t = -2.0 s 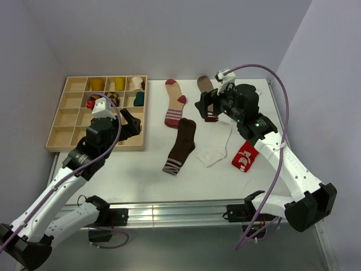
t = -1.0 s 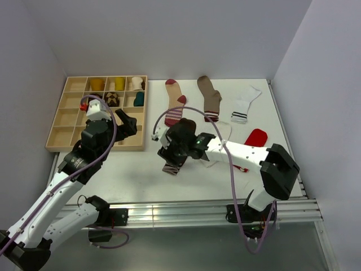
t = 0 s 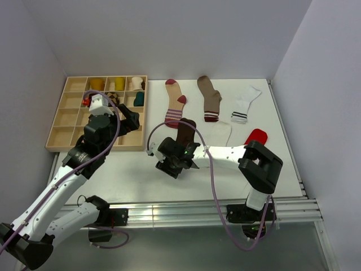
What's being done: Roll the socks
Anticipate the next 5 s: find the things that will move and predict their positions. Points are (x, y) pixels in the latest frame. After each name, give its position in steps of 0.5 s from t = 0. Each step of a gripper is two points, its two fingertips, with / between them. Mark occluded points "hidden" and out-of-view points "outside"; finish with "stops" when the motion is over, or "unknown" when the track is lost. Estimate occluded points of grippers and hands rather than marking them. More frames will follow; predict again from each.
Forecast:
robot's left gripper: (118, 119)/(137, 113) (120, 119)/(138, 114) (121, 120)/(140, 114) (122, 120)/(140, 114) (131, 125)/(143, 122) (152, 139)/(162, 140) (170, 155)/(180, 159) (172, 161)/(181, 166) (179, 160)/(182, 162) (182, 160)/(182, 160) (175, 165)/(175, 165)
robot's right gripper: (170, 174)/(173, 166) (169, 173)/(174, 163) (170, 177)/(174, 167) (171, 173)/(173, 170) (177, 168)/(177, 168) (182, 171)/(182, 171) (184, 169)/(185, 169) (186, 167)/(187, 167) (187, 167)/(187, 167) (186, 161)/(190, 159) (201, 140)/(207, 136)

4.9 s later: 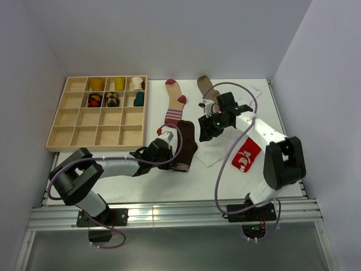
robot's left gripper: (176, 164)/(176, 164) (178, 168)/(178, 168) (181, 168)/(181, 168) (181, 168)/(181, 168) (180, 167)/(181, 167) (171, 165)/(176, 163) (165, 154)/(174, 155) (177, 157)/(186, 162) (184, 160)/(190, 164) (188, 164)/(189, 164) (185, 165)/(186, 165)
robot's right gripper: (200, 140)/(205, 137) (193, 162)/(196, 152) (185, 174)/(185, 164) (186, 177)/(186, 167) (186, 173)/(186, 171) (187, 169)/(187, 167) (190, 167)/(190, 167) (192, 167)/(193, 167) (193, 167)/(193, 167) (192, 165)/(195, 163) (206, 146)/(211, 140)

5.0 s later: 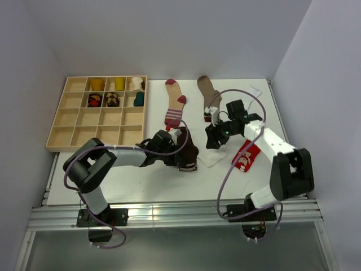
robot's left gripper: (185, 165)/(185, 165) (183, 166)/(183, 165) (183, 167)/(183, 167) (181, 168)/(183, 167) (172, 158)/(178, 156) (171, 157)/(180, 159) (178, 161)/(186, 166) (186, 164)/(186, 164) (184, 164)/(184, 164) (183, 165)/(183, 165) (183, 168)/(183, 168)
robot's right gripper: (206, 147)/(211, 141) (196, 168)/(197, 156) (188, 174)/(187, 162) (188, 170)/(188, 168) (192, 170)/(192, 168) (190, 169)/(190, 169) (191, 170)/(191, 169) (191, 170)/(192, 169) (197, 158)/(200, 153) (199, 166)/(201, 157) (189, 173)/(189, 164)

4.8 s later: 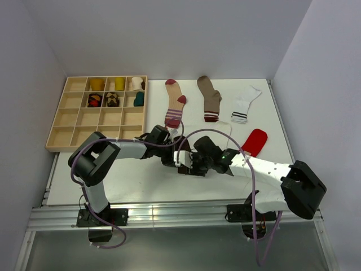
dark brown sock with striped cuff: (184, 156) (184, 156) (185, 157) (187, 158) (188, 159) (189, 160) (190, 160) (190, 160) (187, 159) stops
robot's left gripper: (183, 167)/(183, 167) (183, 168)/(183, 168) (181, 169)/(184, 168) (170, 161)/(177, 158) (169, 160)/(177, 161) (176, 165)/(185, 170) (184, 167)/(190, 172) (190, 170)/(190, 170) (184, 168)/(184, 168) (185, 171)/(185, 171) (186, 172)/(186, 172)
robot's right gripper: (192, 172)/(192, 162) (189, 176)/(188, 169) (188, 173)/(188, 171) (193, 172)/(193, 170) (189, 171)/(189, 170) (191, 171)/(191, 171) (192, 171)/(192, 171) (192, 171)/(194, 168) (203, 157)/(205, 150) (197, 173)/(197, 162) (192, 176)/(191, 165)

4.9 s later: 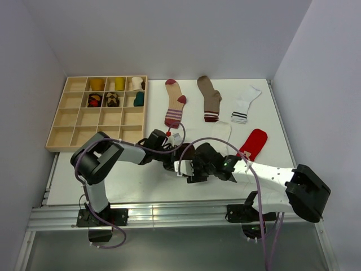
dark brown sock with striped cuff: (187, 160) (187, 160) (190, 161) (191, 162) (191, 161) (192, 161) (192, 161) (195, 161) (196, 162) (195, 164) (193, 165)
robot's left gripper: (186, 172)/(186, 172) (185, 172)/(186, 171) (177, 161)/(183, 160) (168, 158)/(173, 158) (177, 167)/(186, 172) (186, 166)/(196, 176) (189, 169)/(193, 173) (193, 170)/(195, 171) (193, 172)/(194, 173) (194, 174)/(196, 174) (192, 175)/(193, 175)
robot's right gripper: (192, 176)/(191, 164) (191, 173)/(191, 170) (194, 174)/(194, 171) (194, 173)/(194, 171) (194, 171)/(195, 170) (195, 171)/(195, 170) (196, 171)/(197, 171) (197, 169)/(199, 167) (207, 152)/(210, 147) (208, 162)/(210, 151) (203, 175)/(203, 161)

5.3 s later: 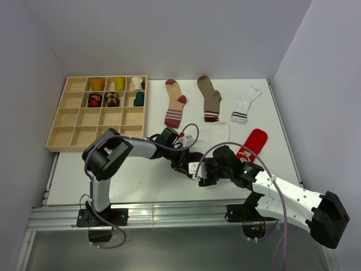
robot's left gripper: (192, 175)/(193, 175) (191, 175)/(192, 174) (190, 175)/(191, 174) (181, 169)/(187, 167) (164, 157)/(173, 156) (178, 156)/(187, 161) (191, 161)/(198, 167) (191, 163)/(196, 168) (196, 166)/(196, 166) (197, 164)/(198, 164) (192, 165)/(193, 165)
robot's right gripper: (200, 178)/(199, 165) (198, 181)/(197, 169) (195, 176)/(194, 167) (194, 171)/(193, 167) (193, 166)/(193, 163) (196, 168)/(197, 166) (197, 168)/(198, 167) (198, 168)/(198, 167) (199, 168)/(200, 164) (208, 156)/(211, 148) (213, 163)/(216, 152)

